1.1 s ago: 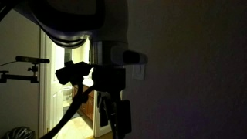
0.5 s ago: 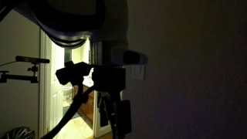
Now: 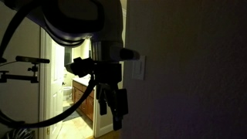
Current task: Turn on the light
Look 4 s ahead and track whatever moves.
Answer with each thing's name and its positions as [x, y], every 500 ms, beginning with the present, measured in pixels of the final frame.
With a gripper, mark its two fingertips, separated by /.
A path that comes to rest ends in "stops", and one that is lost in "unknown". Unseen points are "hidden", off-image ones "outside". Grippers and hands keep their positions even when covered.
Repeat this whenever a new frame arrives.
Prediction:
gripper: [117, 129]/[104, 115] [124, 105]/[111, 99] [126, 102]/[113, 97] [126, 93]/[114, 89] [132, 79]/[125, 78] [135, 68]/[134, 68] [138, 65]/[138, 65] [139, 66]/[138, 66] [131, 75]/[127, 74]

